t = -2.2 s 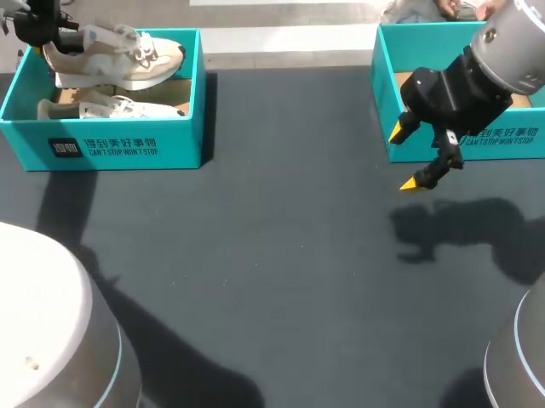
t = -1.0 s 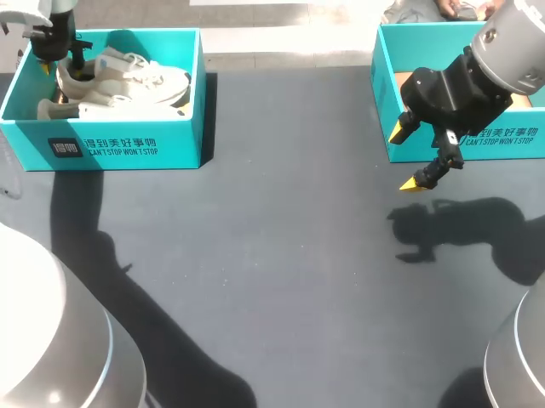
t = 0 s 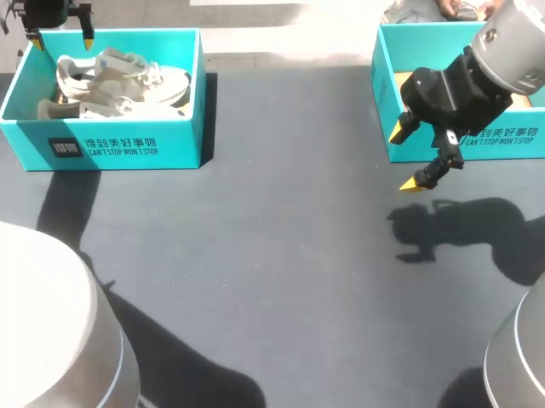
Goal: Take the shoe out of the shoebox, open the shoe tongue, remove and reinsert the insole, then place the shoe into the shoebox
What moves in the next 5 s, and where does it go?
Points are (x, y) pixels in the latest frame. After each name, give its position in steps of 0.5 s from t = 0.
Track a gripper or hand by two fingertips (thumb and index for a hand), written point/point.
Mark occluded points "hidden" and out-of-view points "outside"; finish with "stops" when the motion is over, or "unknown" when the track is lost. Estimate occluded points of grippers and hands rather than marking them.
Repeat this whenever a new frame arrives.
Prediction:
white sneaker with black logo: (111, 118) (111, 118) (111, 118) (111, 118) (111, 118) (111, 118) (109, 118) (98, 102) (83, 67) (75, 43) (77, 42)
robot's left gripper: (86, 52)/(45, 52) (83, 56)/(41, 55) (79, 71)/(36, 69) (67, 99)/(26, 96) (55, 112)/(26, 110) (57, 127)/(29, 124) (48, 137)/(38, 136) (36, 120)/(28, 119) (14, 74)/(6, 73) (1, 54)/outside (1, 55)/outside

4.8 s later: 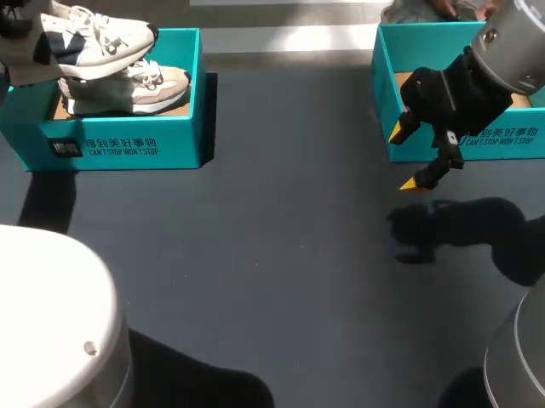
white sneaker with black logo: (75, 44) (80, 40) (102, 51) (111, 65) (155, 100) (203, 144) (242, 185) (263, 197) (276, 214) (285, 239) (292, 259)
hand on the right: (476, 12)/(482, 20) (479, 6)/(478, 15) (476, 7)/(474, 15) (478, 8)/(476, 17) (478, 8)/(476, 18) (476, 9)/(475, 19) (477, 9)/(476, 18) (477, 8)/(476, 18) (476, 8)/(475, 17) (475, 7)/(473, 16) (474, 7)/(471, 15)
robot's left gripper: (1, 54)/outside (4, 54)/outside (28, 65)/(19, 65) (26, 73)/(17, 74) (72, 110)/(62, 110) (112, 150)/(102, 150) (149, 184)/(140, 184) (161, 190)/(152, 190) (187, 220)/(179, 220) (209, 245)/(201, 245) (214, 260)/(207, 261)

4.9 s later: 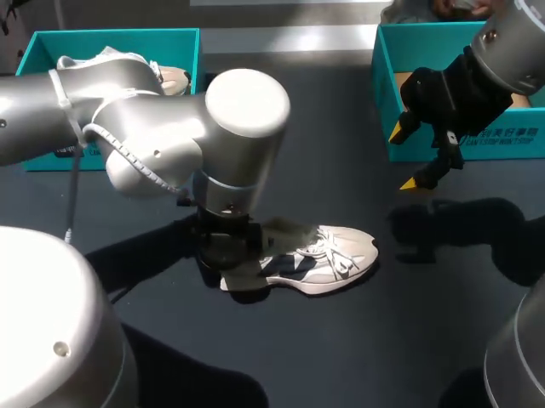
robot's left gripper: (213, 259)/(206, 259) (235, 261)/(204, 262) (240, 235)/(192, 248) (212, 233)/(166, 255) (187, 225)/(148, 258) (167, 225)/(141, 265) (166, 231)/(152, 273) (176, 240)/(174, 280) (177, 243)/(179, 284) (208, 240)/(208, 281) (228, 242)/(226, 281)

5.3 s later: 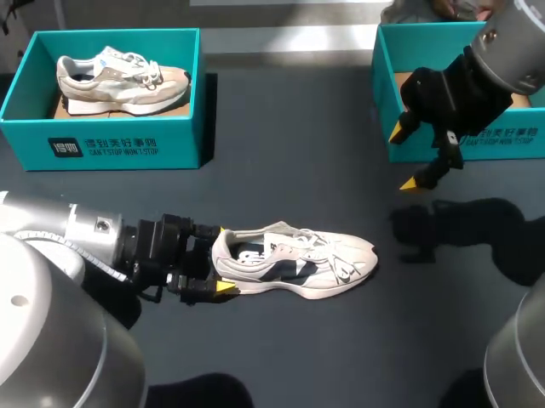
robot's left gripper: (235, 248)/(233, 287) (243, 250)/(246, 290) (245, 255)/(248, 288) stops
robot's right gripper: (405, 192)/(395, 149) (405, 192)/(395, 149) (405, 192)/(395, 149) (405, 192)/(395, 149) (346, 188)/(361, 148) (316, 191)/(354, 163) (309, 202)/(358, 191) (275, 215)/(325, 213) (261, 236)/(309, 231) (262, 258)/(309, 249) (268, 263)/(312, 252)

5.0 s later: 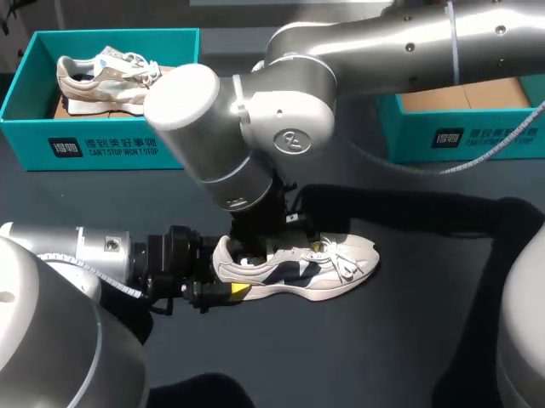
robot's right gripper: (268, 263)/(312, 252) (311, 253)/(330, 243) (317, 242)/(327, 237) (345, 230)/(347, 229) (362, 240)/(363, 240) (365, 255)/(382, 249) (347, 227)/(391, 207) (308, 178)/(346, 140) (290, 186)/(311, 139) (305, 221)/(310, 184) (270, 243)/(270, 239)

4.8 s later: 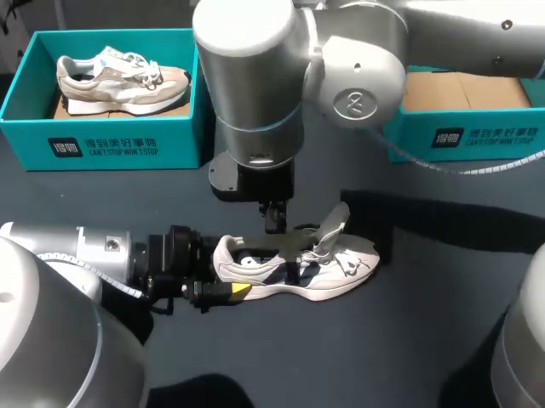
black insole: (293, 264) (293, 264) (293, 264) (293, 264) (293, 263) (293, 263) (293, 263) (295, 257) (293, 246) (273, 243) (267, 241)
robot's right gripper: (281, 237)/(281, 220) (264, 241)/(264, 241) (272, 261)/(272, 261) (282, 253)/(282, 253) (278, 261)/(279, 247) (277, 267)/(277, 258) (276, 266)/(276, 265) (281, 248)/(281, 248) (291, 234)/(291, 233) (262, 227)/(262, 227) (257, 234)/(256, 219)

